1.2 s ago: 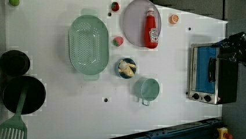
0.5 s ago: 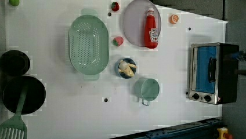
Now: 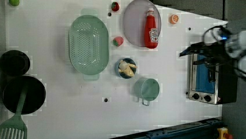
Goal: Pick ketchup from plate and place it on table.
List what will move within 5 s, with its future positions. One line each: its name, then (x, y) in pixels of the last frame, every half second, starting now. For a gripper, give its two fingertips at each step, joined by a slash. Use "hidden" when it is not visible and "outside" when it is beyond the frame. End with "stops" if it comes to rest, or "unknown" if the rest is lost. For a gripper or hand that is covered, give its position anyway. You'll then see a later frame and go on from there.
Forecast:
red ketchup bottle: (151, 30) (151, 30) (151, 30) (151, 30) (151, 30) (151, 29) (161, 27) (174, 25) (204, 29) (208, 45) (191, 56)
robot gripper: (180, 55)/(193, 63) (163, 54)/(176, 58) (156, 41)/(169, 44) (148, 38)/(160, 40) (143, 38)/(156, 40) (142, 36)/(155, 38) (152, 35)/(164, 37) (164, 33)/(177, 35) (193, 35)/(206, 39) (197, 50)/(210, 55) (183, 60)/(195, 65)

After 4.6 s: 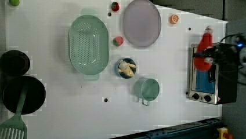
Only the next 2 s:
red ketchup bottle: (204, 51) (186, 58) (169, 65) (161, 68) (161, 69)
robot gripper: (193, 55)/(206, 61) (179, 61)/(191, 67) (164, 68)/(175, 74) (169, 62)/(181, 69) (188, 47)/(202, 58)

